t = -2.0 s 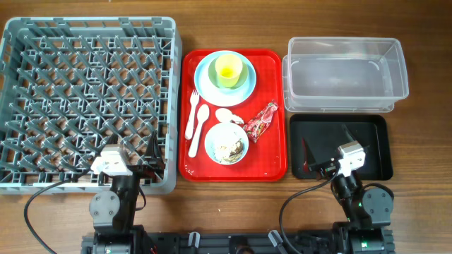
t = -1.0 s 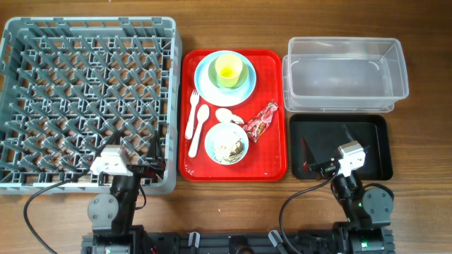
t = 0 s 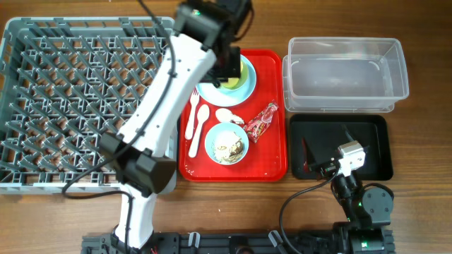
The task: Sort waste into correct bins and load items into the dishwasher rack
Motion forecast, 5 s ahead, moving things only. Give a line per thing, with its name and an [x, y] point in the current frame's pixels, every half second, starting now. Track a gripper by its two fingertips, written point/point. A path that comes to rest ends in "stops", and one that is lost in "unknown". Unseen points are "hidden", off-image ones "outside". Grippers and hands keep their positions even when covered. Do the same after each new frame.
white plastic spoon: [198, 131] [198, 131] [198, 131] [198, 131] [198, 131] [198, 131] [198, 131] [198, 131] [200, 123] [163, 92] hidden
robot's left gripper: [219, 77]/[219, 77] [250, 158]/[257, 162] [244, 140]/[246, 140] [184, 109]/[193, 107] [154, 134]/[174, 129] [196, 124]/[207, 125] [194, 114]/[203, 116] [196, 124]/[202, 125] [201, 115]/[202, 115] [127, 74]/[128, 74] [119, 81]/[120, 81]

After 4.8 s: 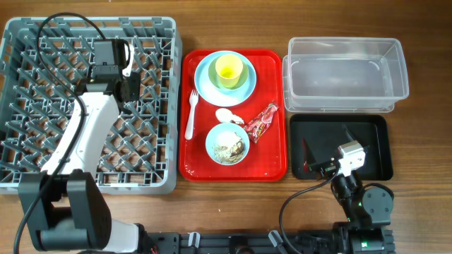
white plastic spoon: hidden [129, 95] [138, 105] hidden [145, 112] stops
white plastic fork: [191, 114] [191, 114] [191, 114] [191, 114] [191, 114] [191, 114] [193, 114] [200, 127] [207, 148] stops
blue bowl with food scraps: [227, 144] [227, 144] [227, 144] [227, 144] [227, 144] [227, 144] [227, 144] [228, 145] [230, 145] [237, 147] [241, 149]
robot's left gripper: [119, 82]/[120, 82] [128, 84]/[128, 84] [136, 91]/[141, 92] [176, 87]/[178, 88] [191, 110]/[201, 111] [190, 98]/[199, 97] [191, 99]/[200, 99] [190, 93]/[194, 93] [194, 115]/[197, 115] [221, 148]/[222, 148] [199, 135]/[210, 134]

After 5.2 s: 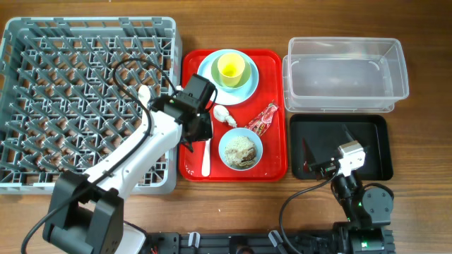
white plastic fork: [207, 148] [207, 148] [208, 148] hidden [140, 108] stops
robot's left gripper: [192, 133]/[202, 132] [204, 142]/[212, 142] [208, 142]/[208, 142] [134, 79]/[135, 79] [130, 99]/[144, 100] [54, 68]/[84, 41] stops
robot's right gripper: [304, 138]/[341, 125] [304, 138]/[341, 125] [304, 138]/[341, 125] [304, 138]/[341, 125] [304, 138]/[341, 125] [304, 138]/[341, 125] [331, 92]/[377, 83] [216, 49]/[222, 47] [218, 72]/[225, 68] [220, 101]/[229, 97] [210, 114]/[223, 108]

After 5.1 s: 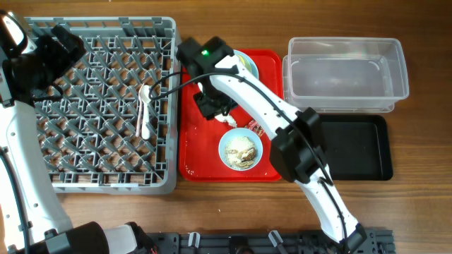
crumpled white napkin: [224, 116] [224, 116] hidden [318, 69] stops
red snack wrapper: [261, 121] [261, 121] [261, 121] [261, 121] [261, 121] [261, 121] [255, 107] [323, 91] [328, 91] stops
robot's left gripper: [52, 70]/[81, 42] [52, 70]/[81, 42] [52, 70]/[81, 42] [52, 70]/[81, 42] [52, 70]/[81, 42] [52, 70]/[81, 42] [52, 70]/[81, 42] [52, 70]/[81, 42] [52, 70]/[81, 42] [118, 78]/[127, 63] [268, 159]/[284, 163]
robot's right gripper: [213, 117]/[226, 111] [221, 120]/[222, 120] [311, 60]/[312, 60] [289, 80]/[320, 87] [243, 121]/[265, 123] [255, 119]/[267, 124] [255, 102]/[255, 102] [352, 61]/[364, 75] [366, 40]/[396, 68] stops

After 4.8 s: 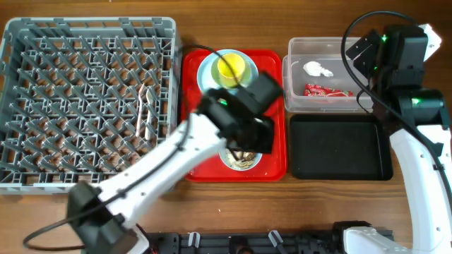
yellow cup: [231, 68] [231, 68] [231, 68] [231, 68] [231, 68] [231, 68] [231, 68] hidden hidden [160, 42] [154, 49]
robot's left gripper: [250, 141]/[268, 143] [261, 140]/[268, 141] [261, 148]/[265, 149] [261, 155]/[264, 155] [251, 115]/[265, 115] [243, 55]/[250, 53] [241, 64]/[245, 64] [240, 68]/[243, 68] [235, 52]/[235, 52] [147, 29]/[147, 29] [140, 47]/[140, 47]

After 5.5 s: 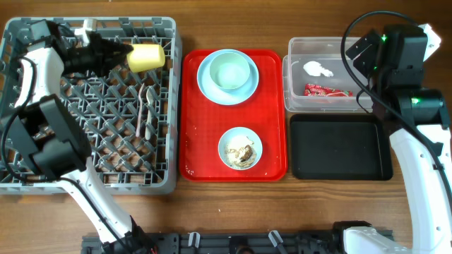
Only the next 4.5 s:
yellow cup: [146, 57] hidden [134, 64] stops
light green bowl: [230, 71] [230, 71] [230, 71] [229, 71] [227, 71] [151, 79] [151, 90] [150, 99] [149, 103] [149, 103]
robot's left gripper: [133, 51]/[133, 51] [106, 59]/[109, 55] [239, 62]/[251, 63] [249, 75]/[256, 77] [247, 74]/[247, 75] [152, 63]/[152, 63] [143, 78]/[143, 78] [103, 83]/[110, 67] [201, 64]/[222, 63] [194, 77]/[210, 75]

